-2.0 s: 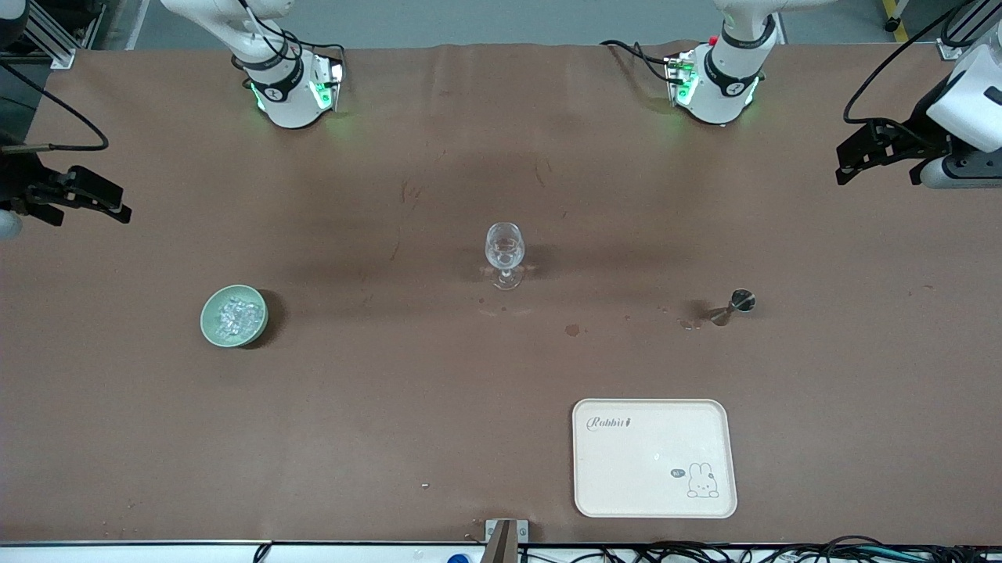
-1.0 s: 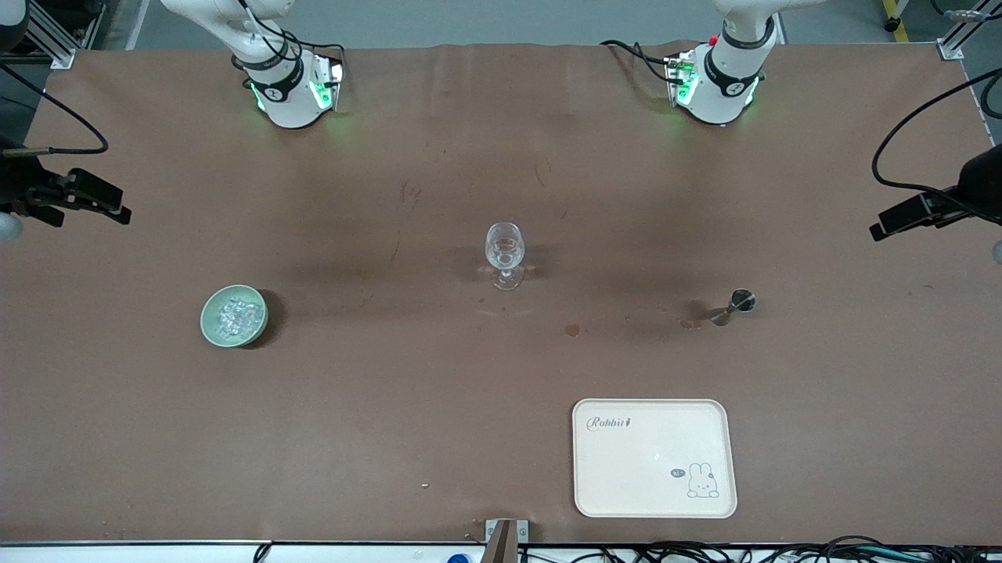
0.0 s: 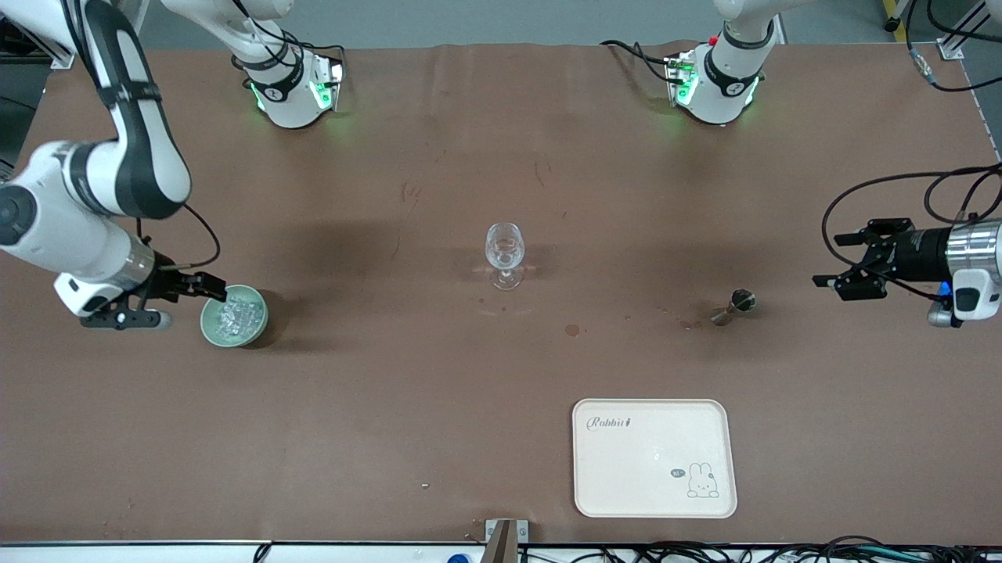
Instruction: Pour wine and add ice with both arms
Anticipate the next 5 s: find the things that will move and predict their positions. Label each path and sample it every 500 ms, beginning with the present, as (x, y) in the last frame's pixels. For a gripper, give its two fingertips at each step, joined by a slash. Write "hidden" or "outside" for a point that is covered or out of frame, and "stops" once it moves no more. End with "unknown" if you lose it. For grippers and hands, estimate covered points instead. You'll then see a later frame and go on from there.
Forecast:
robot's left gripper: (815, 280)/(834, 243) (782, 302)/(790, 262) (769, 316)/(769, 276) (759, 325)/(759, 284) (744, 324)/(746, 285) (735, 324)/(737, 288) (730, 323)/(730, 291) stops
robot's right gripper: (176, 296)/(221, 296) (194, 315)/(234, 313) (203, 320)/(234, 319) (208, 320)/(238, 319) (214, 318)/(238, 317) (223, 318)/(233, 317) (221, 317)/(230, 317) (180, 312)/(190, 312) (118, 288)/(130, 287) (136, 275)/(149, 273) (133, 272)/(146, 270)

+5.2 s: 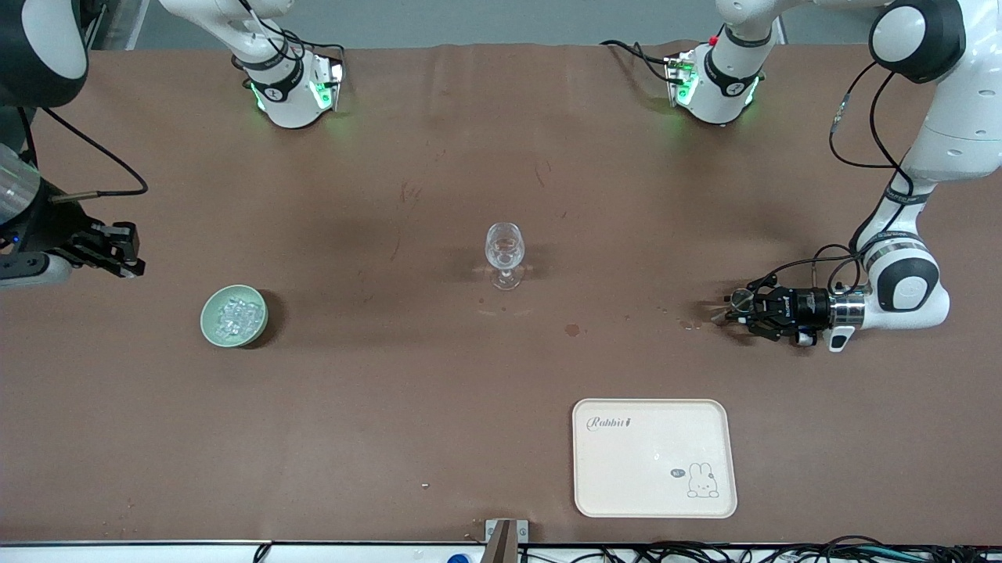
metal jigger: (733, 305) (728, 305) (724, 305) (698, 289) (665, 266) (619, 259) (585, 251) (560, 243) (544, 239) (536, 235) (536, 230)
robot's left gripper: (725, 317)/(725, 299) (722, 312)/(722, 303) (716, 313)/(716, 304) (697, 296)/(698, 286) (654, 276)/(656, 266) (608, 271)/(609, 261) (578, 262)/(580, 252) (557, 256)/(558, 246) (543, 253)/(545, 243) (533, 247)/(535, 238) (534, 242)/(536, 232)
robot's right gripper: (126, 271)/(140, 270) (94, 238)/(108, 237) (85, 208)/(100, 208) (99, 225)/(114, 224) stops

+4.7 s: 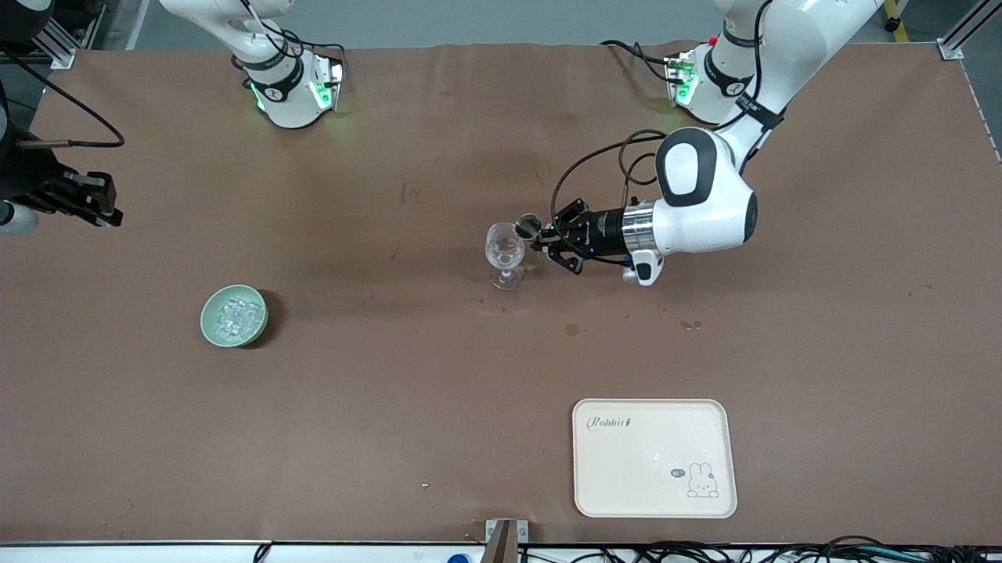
metal jigger: (534, 233) (537, 228) (528, 225) (529, 231) (527, 232) (526, 233) (524, 234) (526, 237) (526, 239) (549, 260) (607, 312)
robot's left gripper: (533, 246)/(534, 236) (540, 242)/(542, 233) (533, 238)/(534, 229) (536, 244)/(536, 234) (536, 242)/(536, 232) (532, 240)/(532, 230) (536, 244)/(536, 234) (537, 246)/(536, 236) (527, 248)/(527, 237) (548, 258)/(549, 248) (612, 310)/(612, 299)
robot's right gripper: (104, 221)/(118, 220) (97, 220)/(112, 220) (97, 220)/(111, 220) (97, 220)/(111, 220) (98, 220)/(112, 220) (98, 220)/(113, 220) (99, 220)/(113, 220) (98, 220)/(113, 220) (99, 220)/(113, 220) (125, 221)/(139, 220) (222, 243)/(236, 240)

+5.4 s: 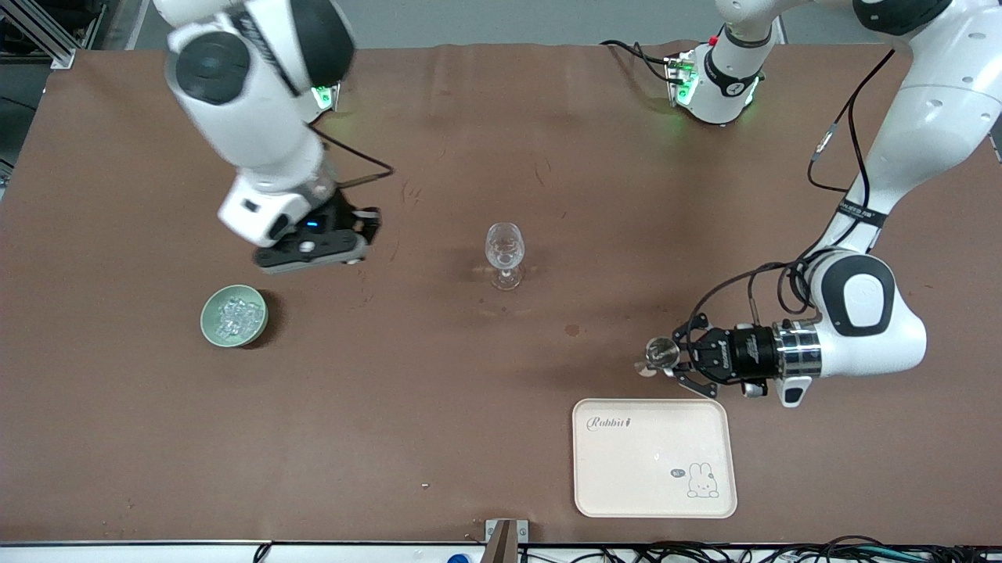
metal jigger: (658, 357) (701, 403) (710, 424) (705, 430) stops
robot's left gripper: (648, 367)/(647, 355) (693, 421)/(689, 409) (703, 438)/(699, 427) (700, 443)/(695, 433) (694, 444)/(689, 434) (697, 449)/(688, 430) (752, 459)/(728, 416) (809, 429)/(794, 380) (852, 375)/(850, 324) (805, 296)/(838, 258) (834, 237)/(892, 218)
robot's right gripper: (349, 258)/(361, 255) (455, 249)/(467, 247) (497, 234)/(508, 232) (498, 235)/(509, 233) (496, 239)/(507, 238) (496, 239)/(511, 237) (480, 243)/(523, 238) (380, 281)/(434, 286) (209, 291)/(268, 300) (103, 219)/(164, 229) (12, 178)/(83, 185)

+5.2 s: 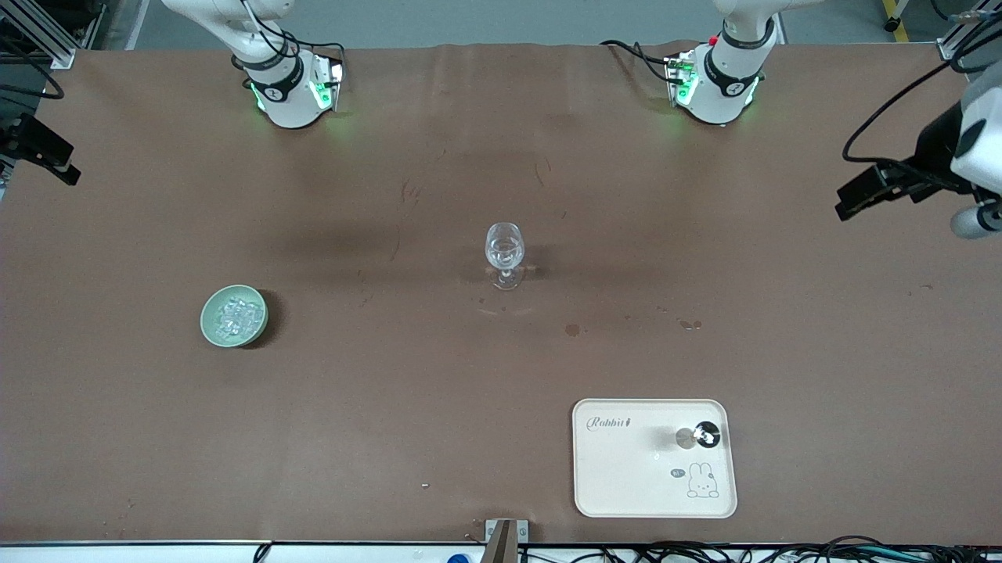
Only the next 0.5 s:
robot's left gripper: (841, 215)/(906, 199) (827, 168)/(893, 158)
robot's right gripper: (3, 174)/(75, 180) (25, 200)/(92, 205)

